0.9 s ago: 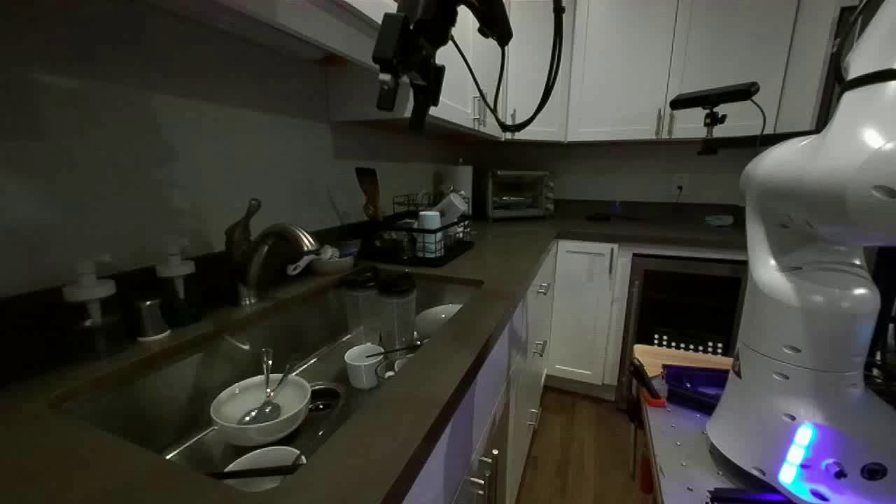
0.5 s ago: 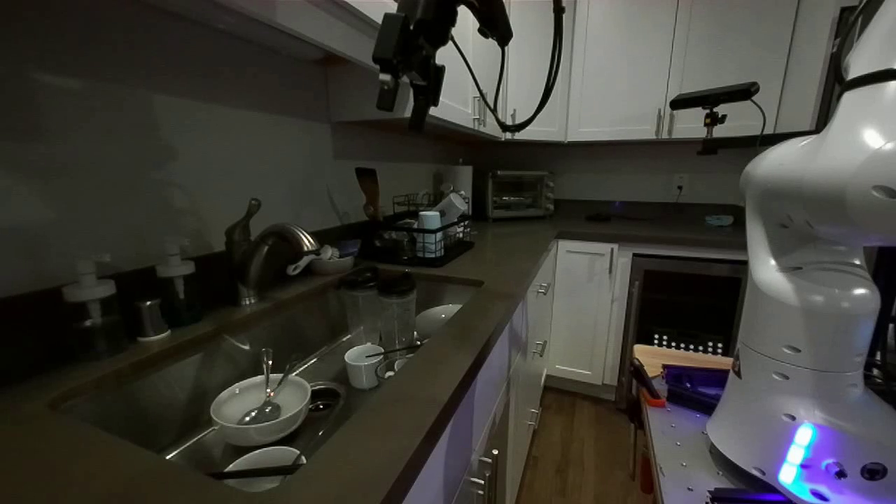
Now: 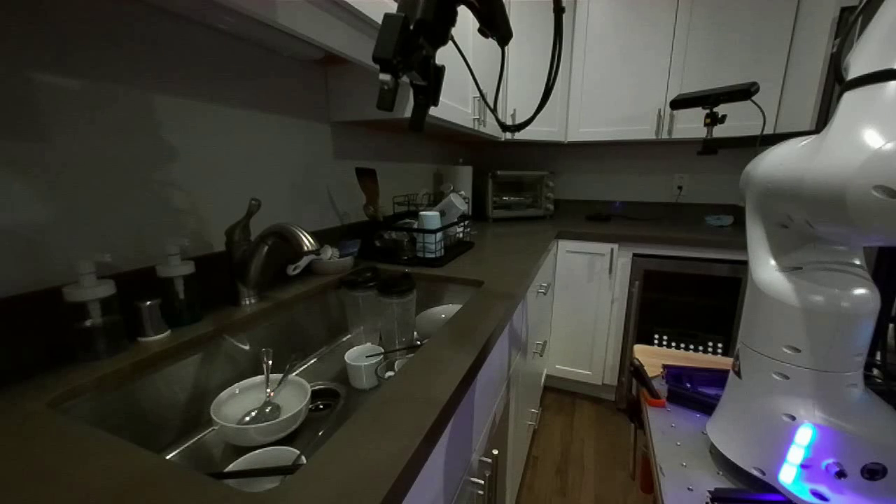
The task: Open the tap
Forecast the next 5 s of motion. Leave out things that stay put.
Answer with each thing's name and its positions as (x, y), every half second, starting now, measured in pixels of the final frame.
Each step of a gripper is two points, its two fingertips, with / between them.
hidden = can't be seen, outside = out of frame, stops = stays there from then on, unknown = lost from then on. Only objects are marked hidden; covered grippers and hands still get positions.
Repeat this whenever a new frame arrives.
gripper: (415, 131)/(386, 113) (415, 133)/(386, 115) (406, 191)/(376, 184) (400, 224)/(369, 223) (362, 214)/(327, 213) (340, 208)/(306, 212) (343, 188)/(309, 193) (308, 189)/(279, 191) (279, 187)/(269, 187) (260, 191)/(258, 191) (261, 200)/(259, 200)

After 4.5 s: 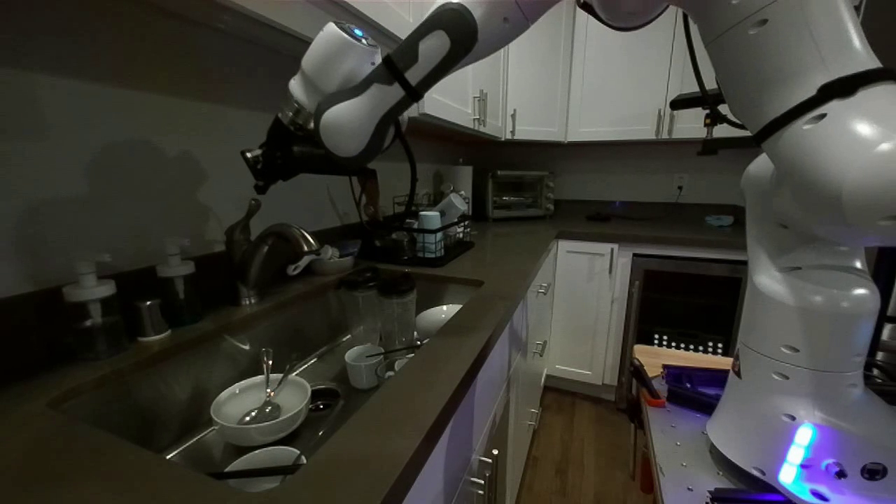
gripper: (260, 191)/(258, 191) (261, 201)/(259, 201) (262, 204)/(260, 204) (258, 210)/(256, 210) (260, 214)/(258, 214) (258, 212)/(257, 213) (256, 213)/(254, 213) (250, 213)/(249, 213) (245, 207)/(243, 207) stops

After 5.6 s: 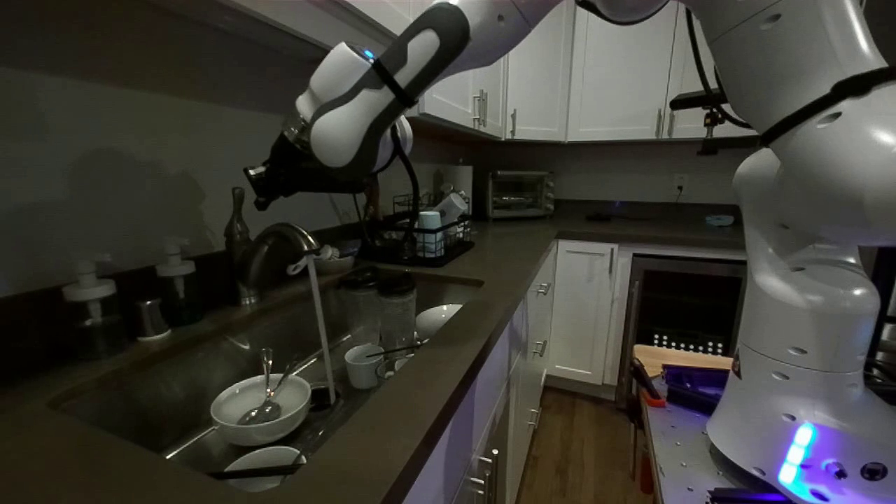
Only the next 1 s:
gripper: (259, 207)/(257, 207) (278, 203)/(277, 203) (315, 198)/(313, 198)

